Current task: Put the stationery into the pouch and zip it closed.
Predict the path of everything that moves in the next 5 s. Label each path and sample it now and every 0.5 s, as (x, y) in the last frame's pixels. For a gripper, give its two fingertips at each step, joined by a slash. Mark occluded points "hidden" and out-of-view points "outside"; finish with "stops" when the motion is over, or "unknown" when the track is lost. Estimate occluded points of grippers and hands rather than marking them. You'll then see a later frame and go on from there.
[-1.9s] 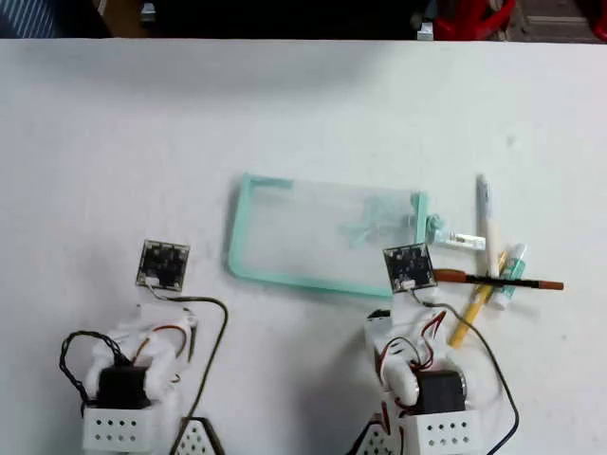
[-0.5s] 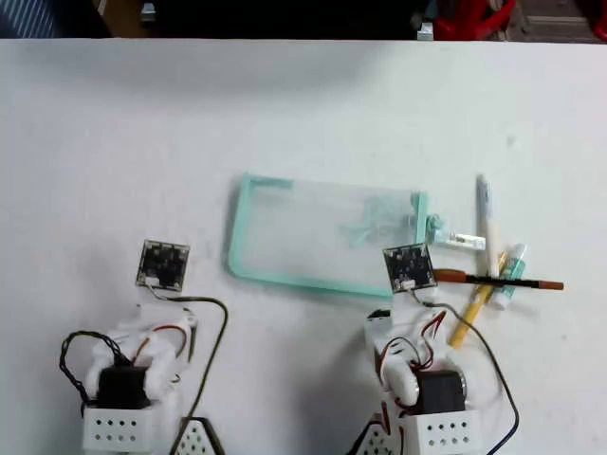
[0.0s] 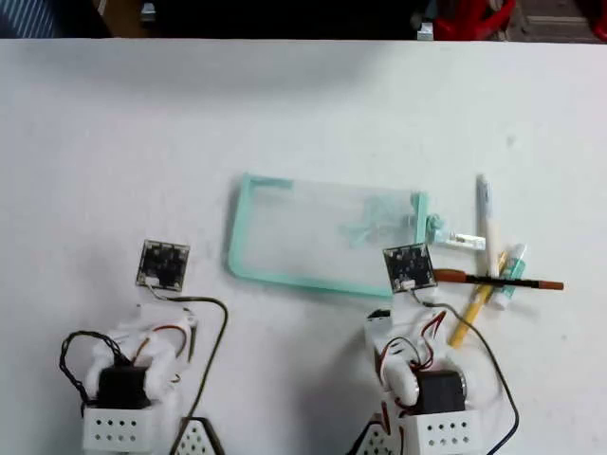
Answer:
left gripper: (175, 329)/(187, 331) (175, 329)/(187, 331) (175, 329)/(187, 331) (175, 329)/(187, 331) (175, 329)/(187, 331) (173, 318)/(184, 320) (152, 256)/(159, 258) (158, 226)/(165, 227) (165, 235)/(174, 236) (172, 245)/(182, 246) (164, 243)/(175, 244)
right gripper: (391, 312)/(381, 314) (391, 312)/(381, 314) (391, 312)/(381, 314) (421, 289)/(412, 290) (451, 267)/(442, 266) (477, 260)/(469, 257) (475, 264)/(468, 261) (472, 270)/(465, 267) (463, 282)/(450, 281) (453, 294)/(435, 295) (464, 269)/(428, 287)

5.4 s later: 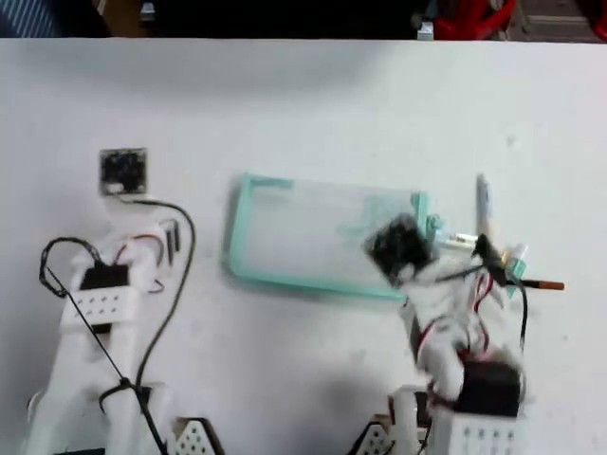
translucent pouch with teal zipper: (328, 238) (328, 238) (327, 237) (313, 237) (287, 237) (273, 236) (259, 235) (249, 234) (258, 233) (289, 227) (351, 219)
left gripper: (155, 240)/(166, 239) (149, 239)/(161, 238) (147, 239)/(158, 237) (147, 239)/(158, 237) (149, 239)/(160, 237) (152, 240)/(163, 238) (153, 240)/(164, 238) (153, 240)/(164, 238) (176, 249)/(189, 249) (180, 252)/(203, 257) (152, 250)/(197, 262)
right gripper: (477, 241)/(425, 277) (459, 215)/(419, 239) (447, 211)/(421, 226) (424, 219)/(410, 227) (391, 218)/(382, 224) (373, 213)/(365, 219) (353, 211)/(345, 217) (348, 202)/(340, 208) (368, 176)/(361, 181) (377, 149)/(371, 154) (386, 137)/(380, 142)

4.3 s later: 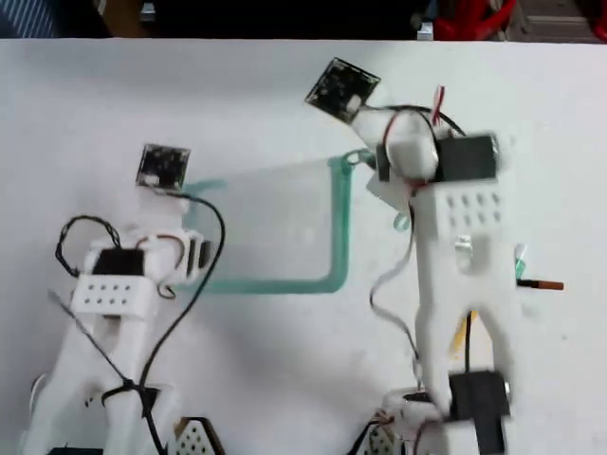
translucent pouch with teal zipper: (264, 230) (326, 222) (370, 209) (332, 184) (301, 210) (336, 216) (343, 215) (345, 214) (345, 214) (340, 215) (336, 215)
left gripper: (192, 253)/(205, 255) (164, 251)/(200, 260) (146, 246)/(200, 260) (164, 235)/(221, 252) (168, 240)/(234, 263) (175, 237)/(238, 259) (182, 245)/(241, 269) (203, 252)/(257, 281) (222, 259)/(270, 293) (224, 255)/(276, 292) (233, 251)/(288, 294)
right gripper: (374, 155)/(367, 159) (383, 142)/(376, 147) (384, 123)/(377, 129) (354, 89)/(347, 95) (334, 95)/(328, 101) (379, 112)/(371, 117) (395, 117)/(387, 121) (400, 119)/(393, 124) (400, 119)/(393, 124) (391, 121)/(383, 126) (382, 119)/(374, 124)

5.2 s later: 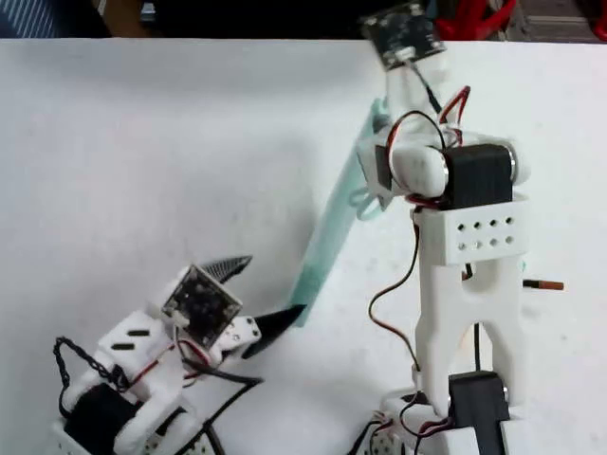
translucent pouch with teal zipper: (338, 214) (336, 199) (342, 191) (307, 224) (248, 249) (304, 243) (315, 219) (302, 217) (286, 232) (274, 244) (270, 250)
left gripper: (252, 256)/(306, 304) (257, 258)/(309, 308) (249, 263)/(305, 310) (230, 247)/(289, 285) (219, 237)/(280, 270) (219, 237)/(280, 270) (219, 237)/(280, 270) (209, 234)/(271, 264) (193, 229)/(258, 253) (185, 227)/(248, 257) (181, 226)/(234, 272)
right gripper: (383, 114)/(376, 118) (384, 74)/(377, 79) (378, 53)/(371, 59) (300, 99)/(293, 106) (249, 168)/(243, 176) (318, 168)/(311, 175) (370, 132)/(362, 139) (370, 144)/(363, 151) (341, 187)/(335, 194) (335, 215)/(329, 223) (349, 246)/(351, 252)

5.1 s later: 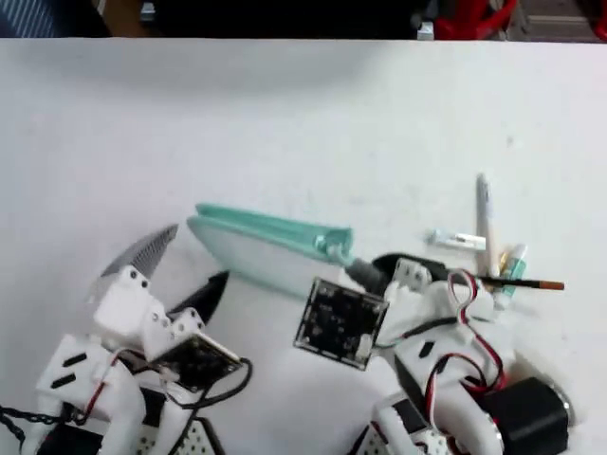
translucent pouch with teal zipper: (270, 250) (287, 263) (304, 276) (301, 274) (295, 273) (291, 249) (289, 224) (289, 191) (292, 192) (286, 195) (284, 196)
left gripper: (177, 225)/(229, 271) (216, 242)/(258, 297) (255, 259)/(287, 322) (249, 248)/(291, 310) (253, 255)/(303, 316) (250, 257)/(286, 285) (254, 244)/(274, 249) (262, 207)/(275, 211) (270, 206)/(282, 212) (265, 217)/(277, 220) (263, 220)/(274, 223)
right gripper: (348, 261)/(354, 264) (369, 246)/(374, 249) (389, 232)/(395, 234) (390, 207)/(389, 212) (374, 192)/(369, 198) (373, 185)/(367, 191) (362, 177)/(355, 184) (343, 157)/(337, 163) (342, 166)/(335, 172) (350, 164)/(343, 171) (341, 156)/(333, 163)

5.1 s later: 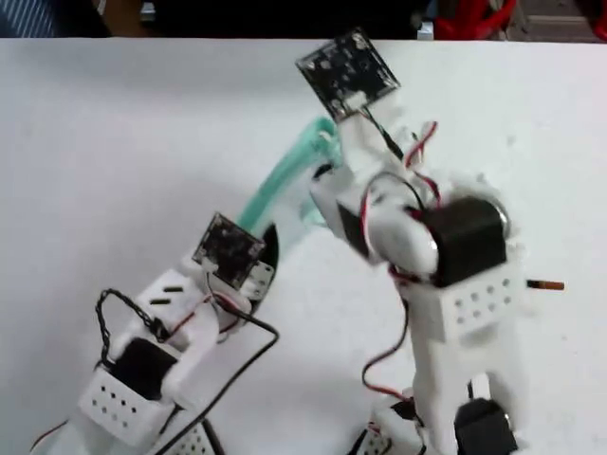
translucent pouch with teal zipper: (284, 196) (285, 197) (283, 207) (274, 201) (282, 209) (285, 221) (278, 224) (280, 221) (286, 224) stops
left gripper: (263, 220)/(274, 223) (263, 221)/(274, 225) (250, 219)/(288, 229) (247, 222)/(265, 226) (253, 227)/(271, 229) (257, 231)/(275, 230) (257, 232)/(275, 231) (257, 232)/(281, 234) (256, 232)/(295, 241) (257, 233)/(300, 246) (257, 233)/(300, 246)
right gripper: (338, 155)/(330, 161) (335, 166)/(327, 173) (334, 160)/(326, 167) (351, 170)/(343, 176) (354, 174)/(346, 180) (343, 187)/(336, 193) (310, 219)/(304, 226) (310, 225)/(303, 232) (347, 195)/(339, 202) stops

